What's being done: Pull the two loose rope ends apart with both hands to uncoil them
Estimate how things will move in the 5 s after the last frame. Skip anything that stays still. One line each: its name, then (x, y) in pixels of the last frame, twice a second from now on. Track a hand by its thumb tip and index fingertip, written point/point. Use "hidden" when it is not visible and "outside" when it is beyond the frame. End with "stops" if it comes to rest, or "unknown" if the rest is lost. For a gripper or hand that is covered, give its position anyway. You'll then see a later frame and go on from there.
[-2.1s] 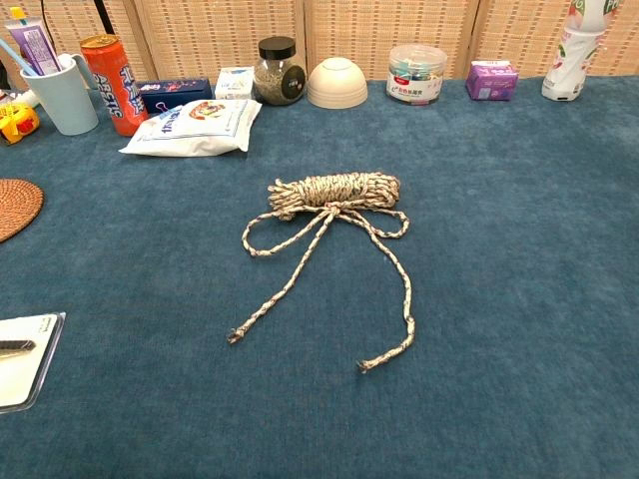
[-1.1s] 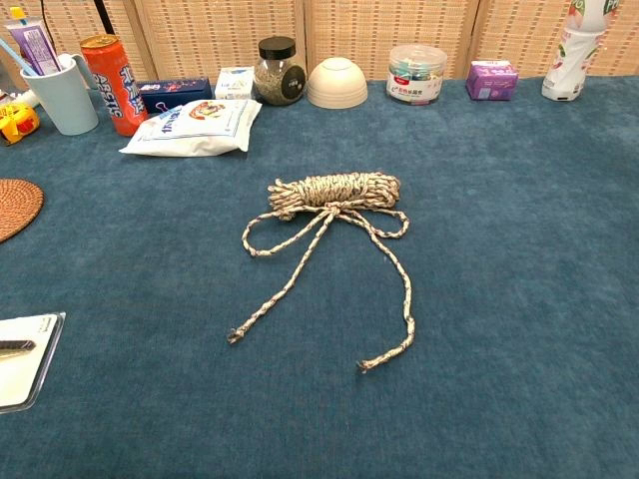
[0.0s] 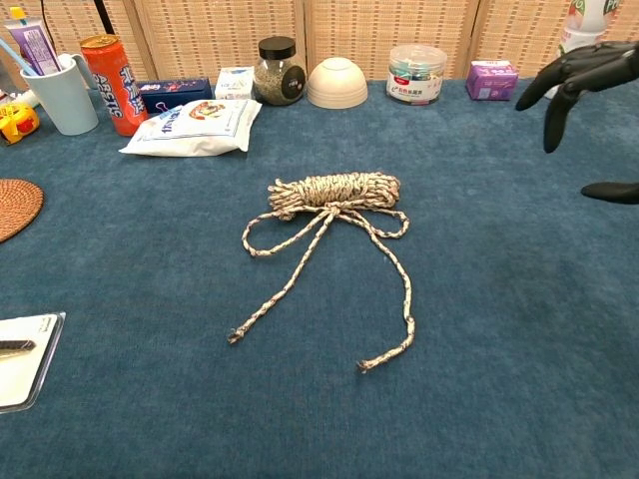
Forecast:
right robot hand: (584, 191)/(549, 150) (472, 228)/(445, 212) (435, 245)/(415, 239) (419, 276)/(402, 272) (409, 291)/(393, 288) (405, 295)/(389, 292) (405, 288)/(386, 277) (404, 293)/(382, 279) (412, 301)/(391, 288) (415, 306)/(396, 294) (420, 310)/(404, 299)

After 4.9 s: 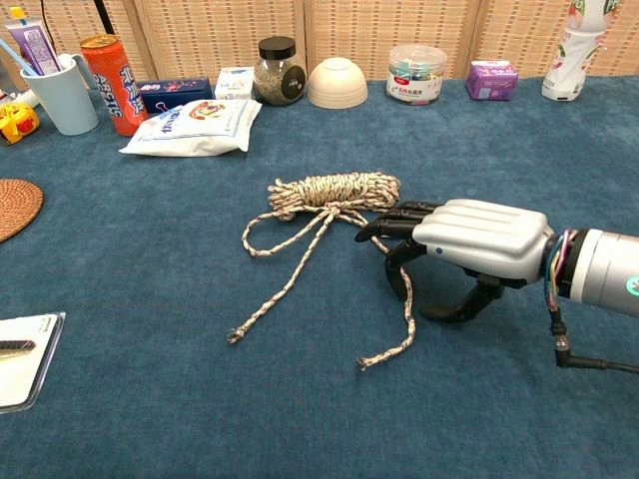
left robot hand: outside outside outside outside outside outside outside outside outside (0, 160)/(38, 125) (45, 188)/(105, 156)
right robot hand: (421, 310)/(404, 298) (416, 310)/(404, 301) (409, 309)/(399, 301) (410, 310)/(401, 302) (410, 315)/(404, 307) (411, 312)/(405, 304) (419, 298)/(412, 289) (434, 293)/(429, 282) (437, 295)/(432, 284) (437, 300)/(432, 289) (438, 300)/(433, 289)

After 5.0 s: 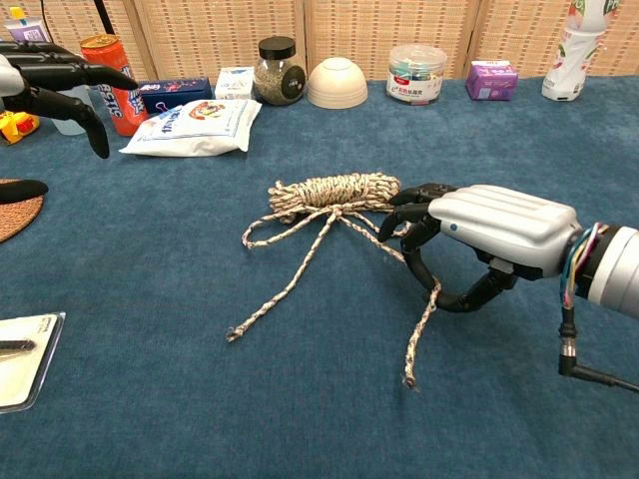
left robot hand: (45, 188)/(105, 156) (132, 235)/(189, 215) (196, 275)/(237, 265) (230, 298)/(260, 292) (239, 307)/(268, 300) (253, 313)/(279, 305) (252, 314)/(277, 306) (258, 318)/(276, 311) (257, 315)/(269, 311) (255, 314)/(265, 310) (253, 305)/(261, 302)
right robot hand: (438, 300)/(433, 289) (440, 302)/(435, 291) (442, 299)/(438, 289) (452, 299)/(448, 288) (456, 299)/(452, 289) (460, 299)/(456, 288) (463, 300)/(459, 289) stops

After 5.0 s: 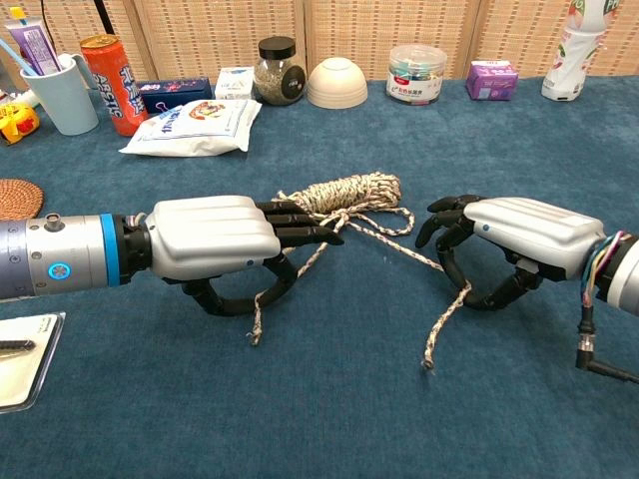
coiled beige braided rope: (342, 212) (343, 211) (341, 211) (336, 213) (321, 225) (298, 221) (297, 223) (296, 224) (295, 224) (298, 225) (294, 220)
left robot hand: (253, 305)/(261, 302) (248, 298)/(257, 296) (230, 273)/(237, 269) (179, 214)/(186, 209) (134, 176)/(140, 171) (101, 149)/(107, 142) (55, 123)/(60, 116) (0, 92)/(4, 84) (0, 68)/(0, 61) outside outside
right robot hand: (466, 298)/(463, 287) (468, 297)/(466, 286) (470, 291)/(470, 280) (475, 261)/(488, 255) (499, 233)/(514, 227) (526, 209)/(543, 201) (561, 194)/(579, 186) (589, 188)/(609, 181) (616, 183)/(637, 176) (637, 181)/(637, 174) (634, 179)/(637, 170)

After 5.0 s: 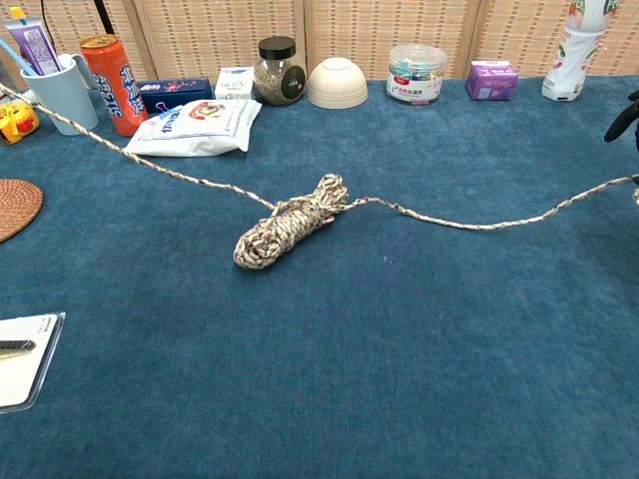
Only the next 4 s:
left robot hand: outside (0, 30)/(0, 22) (41, 81)/(68, 28) (63, 132)/(124, 9) outside outside outside outside outside
right robot hand: (634, 179)/(637, 170) (560, 160)/(580, 152) (496, 153)/(493, 124) (494, 130)/(462, 74) (514, 141)/(476, 61) (528, 197)/(476, 74) (567, 183)/(515, 52) (603, 162)/(565, 22) outside

